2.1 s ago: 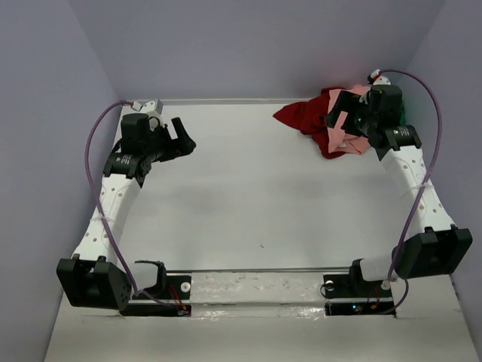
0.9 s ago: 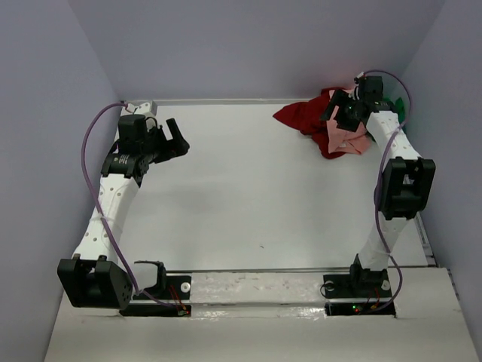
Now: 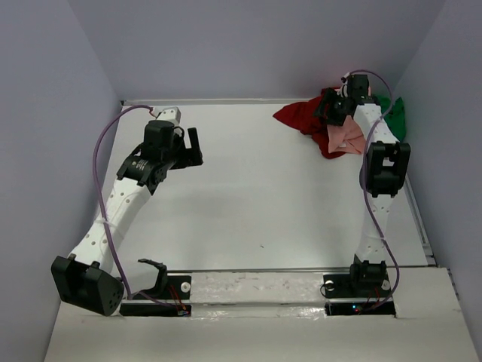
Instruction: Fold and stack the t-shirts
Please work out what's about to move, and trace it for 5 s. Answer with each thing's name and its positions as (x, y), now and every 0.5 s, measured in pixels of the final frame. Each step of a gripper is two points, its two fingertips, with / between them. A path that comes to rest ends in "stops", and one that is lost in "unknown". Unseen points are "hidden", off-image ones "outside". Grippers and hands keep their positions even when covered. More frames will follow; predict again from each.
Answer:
red t-shirt: (315, 121) (315, 121) (294, 135) (262, 155) (248, 165) (251, 178) (255, 178) (265, 179) (273, 186) (278, 188) (278, 188)
pink t-shirt: (349, 122) (349, 122) (346, 124) (340, 127) (337, 130) stops
robot's left gripper: (175, 157)/(200, 154) (177, 158)/(202, 155) (177, 158)/(203, 156) (167, 157)/(193, 152) (163, 153)/(189, 147) (178, 151)/(202, 147) (184, 152)/(208, 149) (181, 151)/(205, 148) (180, 152)/(204, 149) stops
robot's right gripper: (313, 116)/(325, 121) (315, 118)/(316, 119) (285, 126)/(285, 126) (241, 105)/(241, 105) (266, 101)/(266, 101) (260, 113)/(260, 113) (269, 118)/(269, 118) (318, 134)/(318, 134) (349, 164)/(349, 164) (346, 153)/(363, 155) (299, 138)/(311, 144)

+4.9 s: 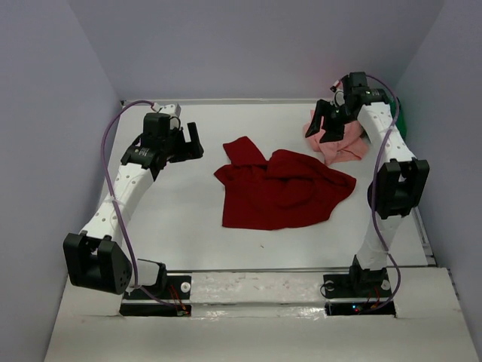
red t-shirt: (278, 188) (278, 188) (278, 188) (278, 188) (278, 188) (278, 188) (278, 187) (280, 184) (282, 178) (285, 166) (285, 164)
robot's left gripper: (178, 153)/(202, 150) (175, 154)/(198, 150) (174, 155)/(197, 150) (173, 155)/(196, 150) (172, 155)/(195, 150) (172, 155)/(194, 149) (172, 154)/(195, 149) (174, 154)/(196, 149) (186, 158)/(206, 153) (202, 154)/(221, 150) (208, 159)/(226, 154)
robot's right gripper: (306, 136)/(319, 141) (277, 143)/(287, 148) (274, 139)/(285, 143) (276, 144)/(286, 147) (277, 145)/(285, 147) (281, 155)/(283, 155) (283, 155)/(283, 155) (290, 127)/(290, 127) (303, 109)/(303, 109) (323, 79)/(323, 79) (325, 77)/(325, 77)

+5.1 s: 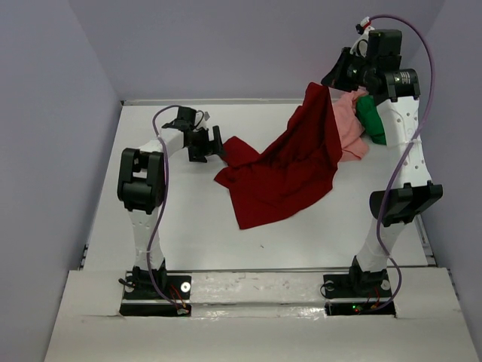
red t-shirt: (285, 164) (284, 166) (284, 166) (284, 166) (285, 166) (283, 166) (266, 156) (252, 148) (269, 168) (283, 218) (284, 242)
robot's left gripper: (208, 160)/(226, 155) (211, 152)/(228, 146) (211, 149)/(227, 144) (214, 150)/(230, 144) (225, 151)/(225, 151) (216, 148)/(216, 148) (186, 109)/(186, 109) (158, 107)/(158, 107) (140, 138)/(140, 138) (133, 167)/(133, 167) (123, 176)/(123, 176)
robot's right gripper: (324, 79)/(324, 79) (322, 85)/(322, 85) (322, 85)/(322, 85) (322, 85)/(322, 85) (322, 85)/(322, 85) (322, 85)/(322, 85) (325, 89)/(325, 89) (328, 70)/(328, 70) (340, 98)/(340, 98) (402, 161)/(402, 161) (373, 133)/(373, 133)

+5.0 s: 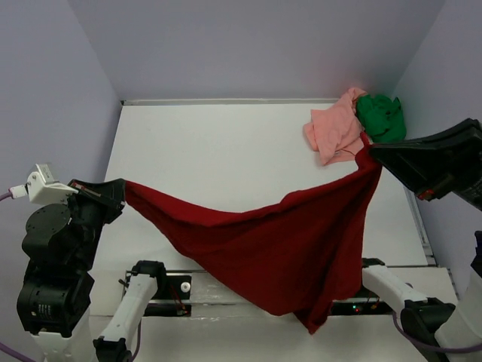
red t-shirt: (285, 242) (259, 222) (250, 197) (247, 159) (257, 108) (290, 155) (266, 229) (246, 236) (241, 246) (239, 237) (237, 222)
robot's left gripper: (122, 176)/(122, 176) (123, 160)/(123, 160) (129, 125)/(129, 125) (151, 90)/(151, 90) (144, 49)/(144, 49) (114, 113)/(114, 113) (87, 125)/(87, 125) (148, 152)/(148, 152) (157, 161)/(157, 161) (165, 149)/(165, 149) (163, 136)/(163, 136)
robot's right gripper: (373, 133)/(373, 133) (357, 106)/(357, 106) (352, 65)/(352, 65) (331, 29)/(331, 29) (351, 1)/(351, 1) (383, 84)/(383, 84) (412, 84)/(412, 84) (316, 114)/(316, 114) (300, 136)/(300, 136) (286, 129)/(286, 129) (287, 110)/(287, 110)

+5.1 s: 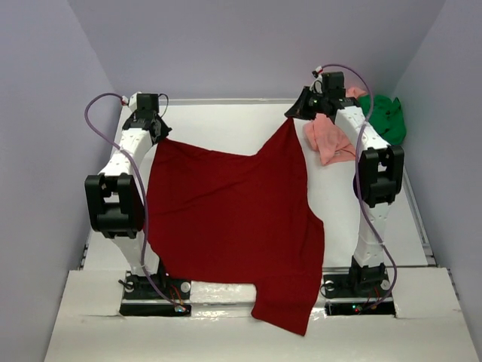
red t-shirt: (236, 219) (234, 217) (230, 213) (228, 209) stops
pink t-shirt: (337, 130) (337, 130) (337, 130) (337, 130) (337, 130) (337, 130) (338, 130) (344, 129) (349, 130) stops
robot's left gripper: (162, 135)/(162, 135) (148, 134)/(148, 134) (146, 136)/(146, 136) (142, 134)/(142, 134) (134, 138)/(150, 126) (135, 131)/(151, 119) (137, 133)/(153, 122) (137, 134)/(153, 123) (140, 134)/(155, 123) (173, 135)/(190, 126) (151, 140)/(167, 129)
robot's right gripper: (287, 114)/(287, 114) (288, 115)/(288, 115) (286, 114)/(286, 114) (286, 108)/(286, 108) (280, 104)/(293, 110) (305, 126)/(305, 126) (312, 144)/(312, 144) (350, 132)/(350, 132) (361, 125)/(361, 125) (309, 99)/(316, 107) (287, 120)/(293, 129)

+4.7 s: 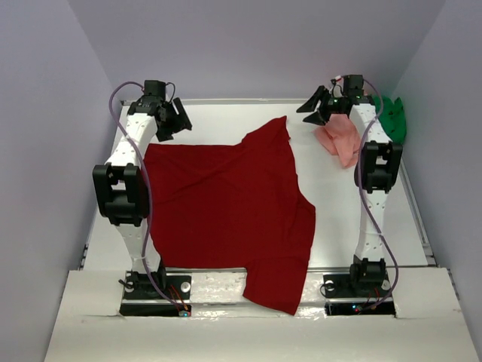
robot's left gripper: (173, 137)/(189, 128) (144, 141)/(160, 129) (124, 148)/(137, 134) (128, 147)/(140, 134) (127, 146)/(140, 133) (126, 143)/(139, 131) (126, 144)/(139, 131) (126, 144)/(139, 131) (127, 146)/(140, 133) (129, 148)/(142, 136) (136, 155)/(148, 143)
robot's right gripper: (297, 111)/(303, 120) (287, 116)/(293, 124) (288, 111)/(293, 118) (279, 117)/(284, 123) (279, 115)/(285, 121) (286, 110)/(292, 116) (285, 113)/(291, 119) (283, 113)/(288, 119) (281, 116)/(282, 117) stops

